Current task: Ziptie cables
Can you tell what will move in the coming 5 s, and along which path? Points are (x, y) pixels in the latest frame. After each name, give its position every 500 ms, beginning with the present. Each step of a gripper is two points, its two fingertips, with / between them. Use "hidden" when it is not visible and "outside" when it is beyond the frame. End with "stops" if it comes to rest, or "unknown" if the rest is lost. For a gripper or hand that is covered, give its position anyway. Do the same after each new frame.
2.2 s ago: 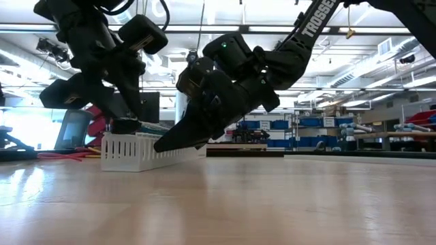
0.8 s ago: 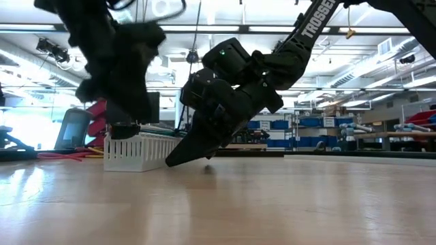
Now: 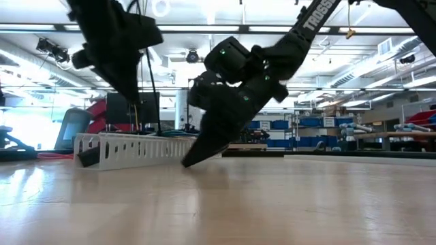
white slotted cable duct: (150, 150) (150, 150) (150, 150) (150, 150) (150, 150) (150, 150) (146, 150) (140, 150) stops
long black zip tie: (154, 92) (155, 92) (154, 99) (154, 105) (153, 115) (152, 118) (144, 112) (133, 102) (130, 103) (119, 105) (119, 102)
short black zip tie: hidden (209, 135) (209, 135) (209, 135) (202, 119) (199, 121) (192, 123) (189, 125) (191, 129) (188, 128) (188, 128)
robot's left gripper: (134, 102)/(137, 102) (146, 81)/(148, 82) (181, 56)/(184, 56) (173, 113)/(174, 113) (173, 131)/(173, 131) (176, 142)/(176, 142) (177, 141)/(178, 141) (180, 140)/(180, 140) (176, 117)/(176, 116) (155, 101)/(155, 101) (156, 82)/(156, 82)
robot's right gripper: (186, 165)/(186, 165) (240, 141)/(240, 141) (252, 152)/(252, 152) (225, 131)/(225, 131) (209, 136)/(209, 136) (208, 136)/(208, 136) (191, 136)/(191, 136) (199, 134)/(199, 134) (206, 133)/(206, 133) (220, 136)/(220, 136) (234, 143)/(234, 143)

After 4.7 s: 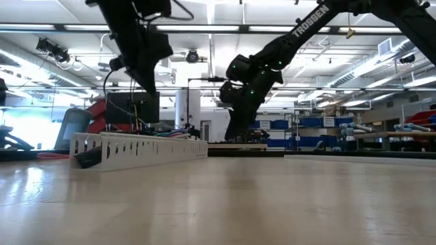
white slotted cable duct: (142, 150) (142, 150) (142, 150) (142, 150) (142, 150) (142, 150) (146, 142) (151, 137) (153, 150) stops
bundle of coloured cables: (149, 140) (149, 140) (149, 140) (149, 140) (149, 140) (149, 141) (154, 132) (160, 125) (165, 137) stops
long black zip tie: (116, 105) (121, 100) (131, 93) (131, 86) (128, 85) (122, 81) (111, 82) (104, 86) (114, 97) stops
short black zip tie: (188, 128) (188, 128) (188, 128) (188, 128) (188, 128) (189, 128) (201, 114) (215, 104) (223, 118) stops
robot's left gripper: (154, 95)/(155, 95) (167, 83)/(167, 83) (188, 105)/(194, 104) (186, 106)/(194, 106) (172, 112)/(180, 113) (172, 108)/(180, 109) (166, 109)/(173, 110) (167, 95)/(174, 96) (170, 93)/(177, 93) (191, 105)/(197, 105) (192, 127)/(195, 125)
robot's right gripper: (225, 138)/(225, 138) (235, 143)/(235, 143) (224, 133)/(224, 133) (217, 129)/(216, 127) (208, 126)/(205, 123) (197, 144)/(193, 139) (215, 148)/(214, 147) (208, 112)/(207, 112) (233, 121)/(229, 122) (269, 116)/(266, 118) (261, 121)/(258, 123)

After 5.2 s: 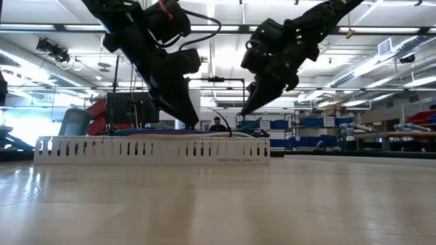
white slotted cable duct: (153, 150) (151, 150) (148, 150) (147, 150) (154, 150) (161, 150) (162, 151) (163, 152) (163, 152) (160, 151) (156, 148)
bundle of coloured cables: (165, 137) (164, 137) (162, 137) (162, 135) (168, 134) (174, 133) (174, 129) (174, 124) (172, 124) (171, 125) (170, 128)
long black zip tie: (114, 95) (113, 97) (110, 95) (108, 95) (114, 95) (119, 95) (117, 95) (114, 95) (111, 100) (105, 98) (99, 92)
short black zip tie: (223, 118) (222, 118) (221, 117) (223, 117) (230, 116) (236, 116) (234, 110) (232, 103) (227, 103) (225, 105) (226, 108)
robot's left gripper: (194, 125)/(197, 122) (193, 126)/(196, 122) (194, 125)/(196, 122) (194, 125)/(196, 122) (194, 125)/(196, 122) (194, 124)/(198, 122) (208, 113)/(210, 107) (185, 111)/(185, 104) (146, 129)/(139, 128) (129, 140)/(122, 140) (132, 146)/(132, 146)
robot's right gripper: (245, 113)/(243, 114) (244, 133)/(240, 133) (237, 139)/(233, 139) (233, 134)/(232, 133) (238, 119)/(238, 119) (249, 121)/(249, 121) (254, 118)/(253, 118) (246, 108)/(246, 109) (243, 109)/(243, 110) (234, 105)/(234, 107) (239, 112)/(239, 112)

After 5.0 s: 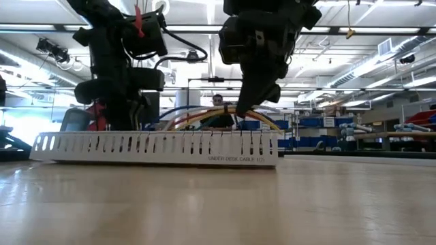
white slotted cable duct: (156, 148) (156, 148) (155, 149) (153, 148) (156, 149) (157, 149) (162, 149) (170, 147) (177, 145) (171, 150) (169, 150)
bundle of coloured cables: (170, 128) (186, 136) (189, 137) (189, 137) (192, 137) (192, 137) (195, 136) (198, 134) (202, 132) (197, 139) (197, 140)
long black zip tie: (99, 92) (97, 90) (97, 89) (98, 85) (98, 85) (99, 85) (96, 82) (92, 78) (89, 73) (101, 77) (102, 77)
short black zip tie: (226, 108) (246, 124) (250, 127) (252, 127) (253, 127) (253, 127) (255, 125) (258, 121) (260, 118) (261, 126) (261, 127)
robot's left gripper: (132, 146)/(132, 146) (135, 145)/(135, 145) (136, 145)/(136, 145) (137, 145)/(136, 145) (137, 145)/(137, 145) (138, 144)/(138, 144) (140, 144)/(139, 144) (143, 152)/(143, 152) (151, 149)/(151, 150) (152, 145)/(152, 145) (149, 145)/(149, 145)
robot's right gripper: (239, 112)/(239, 112) (262, 132)/(262, 133) (273, 132)/(273, 135) (287, 131)/(288, 131) (282, 123)/(283, 125) (291, 139)/(290, 139) (292, 143)/(291, 143) (296, 134)/(296, 134) (301, 134)/(301, 135) (306, 136)/(305, 137) (299, 135)/(298, 135)

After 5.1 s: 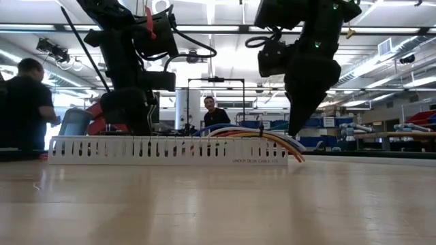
white slotted cable duct: (168, 150) (168, 150) (168, 150) (168, 150) (174, 150) (181, 150) stops
bundle of coloured cables: (197, 140) (197, 140) (198, 135) (206, 144) (212, 146) (216, 146) (216, 147) stops
long black zip tie: (102, 77) (100, 77) (94, 79) (95, 84) (99, 83) (106, 83) (119, 87) (132, 92) (145, 94) (149, 90) (149, 88)
short black zip tie: (261, 127) (261, 127) (264, 111) (270, 129) (278, 133) (284, 130) (282, 125) (280, 120) (279, 116) stops
robot's left gripper: (149, 145)/(149, 145) (149, 145)/(148, 145) (149, 145)/(148, 145) (148, 145)/(148, 146) (149, 145)/(149, 145) (160, 142)/(158, 143) (176, 121)/(173, 121) (176, 95)/(175, 99) (126, 80)/(128, 81) (118, 98)/(118, 98) (114, 123)/(114, 123)
robot's right gripper: (292, 134)/(291, 134) (296, 155)/(296, 154) (299, 139)/(299, 139) (315, 158)/(315, 158) (314, 144)/(312, 144) (320, 99)/(319, 101) (325, 97)/(325, 98) (367, 125)/(367, 124) (377, 128)/(377, 133) (337, 127)/(337, 133) (264, 114)/(264, 114)

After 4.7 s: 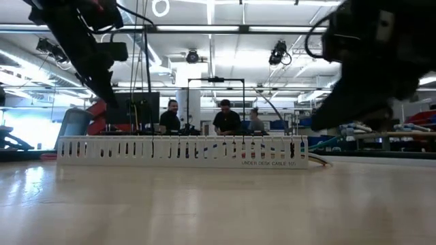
white slotted cable duct: (183, 151) (183, 151) (174, 151) (165, 151) (162, 151) (228, 154) (279, 154) (278, 154) (277, 154) (265, 152) (259, 152)
bundle of coloured cables: (214, 149) (214, 149) (205, 149) (196, 149) (191, 149) (226, 154) (255, 153) (255, 153) (255, 153) (237, 151) (230, 152)
long black zip tie: (149, 88) (149, 87) (150, 86) (159, 82) (180, 76) (229, 75) (264, 75) (263, 75) (262, 78) (242, 76) (249, 76)
short black zip tie: (278, 113) (281, 119) (276, 128) (264, 133) hidden hidden (207, 130) (212, 124) (214, 131) (182, 133) (171, 130)
robot's left gripper: (117, 106)/(117, 106) (112, 137)/(112, 137) (93, 151)/(93, 151) (84, 151)/(84, 151) (126, 168)/(126, 168) (212, 159)/(212, 159) (196, 115)/(196, 115) (220, 112)/(220, 112) (238, 126)/(238, 126) (197, 149)/(197, 149) (178, 131)/(178, 131)
robot's right gripper: (314, 125)/(314, 126) (251, 135)/(251, 135) (278, 170)/(278, 170) (276, 155)/(276, 155) (245, 144)/(245, 144) (242, 136)/(242, 136) (314, 113)/(314, 113) (278, 108)/(278, 108) (205, 126)/(205, 126) (243, 157)/(243, 157) (271, 138)/(271, 138)

